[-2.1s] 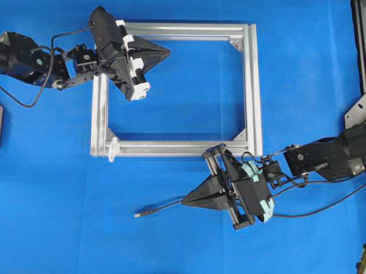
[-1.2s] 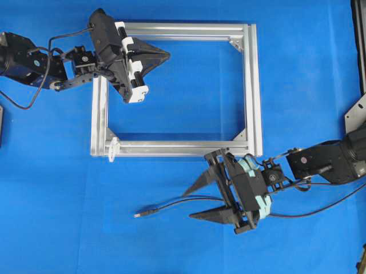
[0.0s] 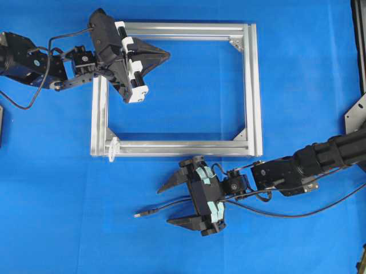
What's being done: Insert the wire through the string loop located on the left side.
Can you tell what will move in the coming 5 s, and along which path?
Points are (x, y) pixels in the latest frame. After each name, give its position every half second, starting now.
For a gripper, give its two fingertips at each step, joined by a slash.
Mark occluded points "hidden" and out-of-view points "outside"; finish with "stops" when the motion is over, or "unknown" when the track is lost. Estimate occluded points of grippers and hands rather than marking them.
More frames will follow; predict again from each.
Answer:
black wire with plug: (252, 210) (252, 209) (251, 208) (251, 207) (251, 207) (251, 207) (251, 207) (252, 207) (253, 185) (249, 179) (244, 174)
robot's right gripper: (167, 226)/(159, 192) (164, 207)/(164, 207) (166, 207)/(165, 206) (165, 207)/(165, 206) (166, 207)/(165, 206) (166, 207)/(165, 206) (165, 207)/(165, 206) (166, 204)/(166, 204) (170, 166)/(170, 165) (171, 158)/(171, 157) (158, 151)/(158, 150)

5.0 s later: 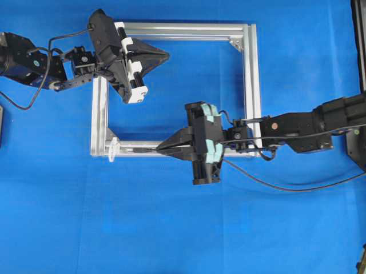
black wire with plug: (244, 174) (237, 175) (237, 175) (237, 175) (237, 175) (237, 175) (232, 175) (227, 175) (224, 175) stops
robot's left gripper: (165, 59)/(165, 61) (165, 59)/(165, 61) (165, 59)/(165, 61) (165, 59)/(165, 62) (165, 59)/(165, 61) (164, 59)/(165, 62) (165, 59)/(165, 62) (165, 59)/(165, 61) (165, 59)/(165, 62) (160, 60)/(161, 63) (109, 62)/(110, 65)
robot's right gripper: (158, 151)/(158, 151) (144, 153)/(144, 152) (144, 153)/(144, 152) (144, 152)/(144, 152) (144, 152)/(144, 152) (144, 152)/(144, 152) (143, 152)/(143, 152) (125, 151)/(125, 151) (112, 151)/(112, 150) stops

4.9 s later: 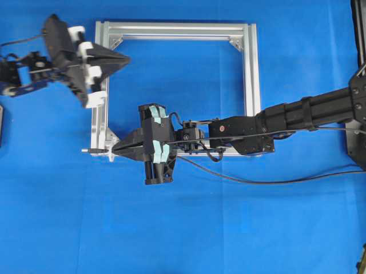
robot's left gripper: (121, 63)/(122, 66) (87, 59)/(87, 61) (92, 97)/(92, 100) (82, 147)/(82, 150) (82, 148)/(81, 152) (87, 130)/(76, 171) (90, 132)/(80, 172) (95, 137)/(86, 175) (98, 138)/(89, 175) (98, 138)/(89, 175) (97, 148)/(95, 153)

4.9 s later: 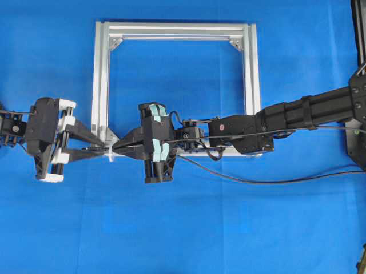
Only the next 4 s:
black wire with plug: (222, 175) (222, 176) (222, 176) (220, 175) (205, 178) (202, 178) (201, 174) (210, 172) (210, 172)
robot's left gripper: (97, 145)/(94, 158) (97, 148)/(96, 153) (97, 148)/(96, 153) (90, 148)/(89, 153) (59, 144)/(58, 149) (52, 143)/(50, 148) (53, 137)/(52, 143) (56, 124)/(49, 155) (55, 124)/(49, 153)
robot's right gripper: (112, 148)/(112, 147) (112, 148)/(112, 147) (113, 168)/(114, 132) stops

